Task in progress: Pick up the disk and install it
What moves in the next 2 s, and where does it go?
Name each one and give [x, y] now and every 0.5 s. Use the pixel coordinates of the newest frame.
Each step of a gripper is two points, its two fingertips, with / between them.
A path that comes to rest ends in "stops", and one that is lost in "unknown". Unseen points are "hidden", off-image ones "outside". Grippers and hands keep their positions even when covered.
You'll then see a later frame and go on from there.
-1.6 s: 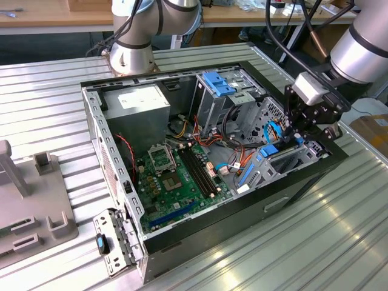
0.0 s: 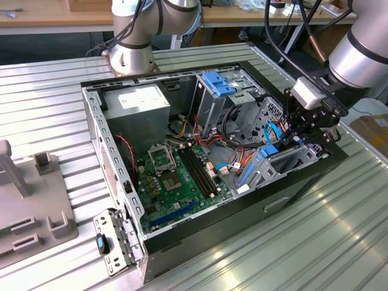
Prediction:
gripper: [288, 138]/[289, 141] [287, 139]/[289, 141] [287, 139]/[289, 142] [288, 131]/[296, 141] [293, 123]/[302, 134]

